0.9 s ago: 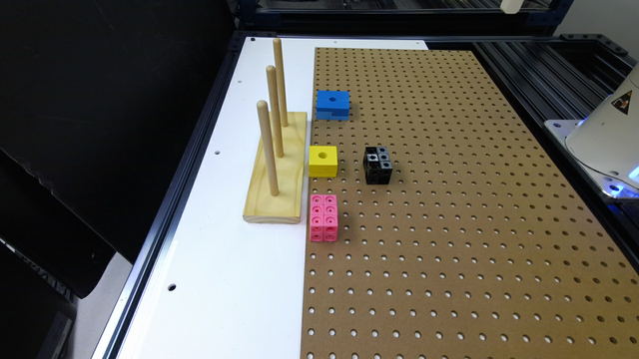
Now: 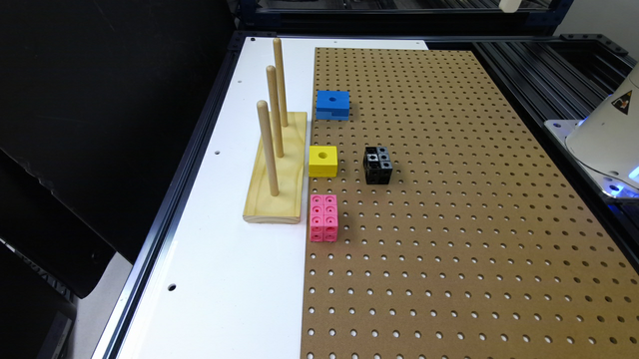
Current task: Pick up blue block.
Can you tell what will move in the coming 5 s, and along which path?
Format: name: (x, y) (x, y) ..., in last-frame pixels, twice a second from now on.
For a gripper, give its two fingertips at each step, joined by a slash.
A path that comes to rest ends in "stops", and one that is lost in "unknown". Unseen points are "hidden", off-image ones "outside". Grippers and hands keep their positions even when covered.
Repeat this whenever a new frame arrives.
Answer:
robot gripper: (508, 11)/(500, 1) (497, 6)/(489, 0) (474, 5)/(467, 0) outside outside outside (377, 6)/(373, 0) (374, 16)/(370, 6) (369, 32)/(363, 16) (363, 53)/(357, 33) (356, 75)/(352, 53)

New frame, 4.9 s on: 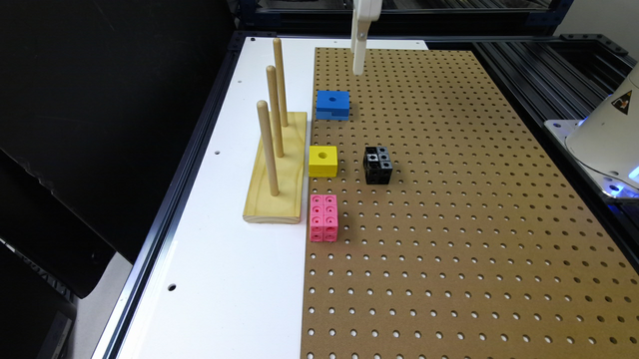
robot gripper: (357, 73)/(353, 51) (349, 85)/(345, 63) (347, 98)/(343, 76) (343, 109)/(340, 86) (339, 111)/(336, 88) (338, 112)/(335, 89) (335, 117)/(333, 94) (332, 124)/(330, 101) (332, 123)/(330, 103) (332, 123)/(330, 103) (332, 115)/(332, 95)

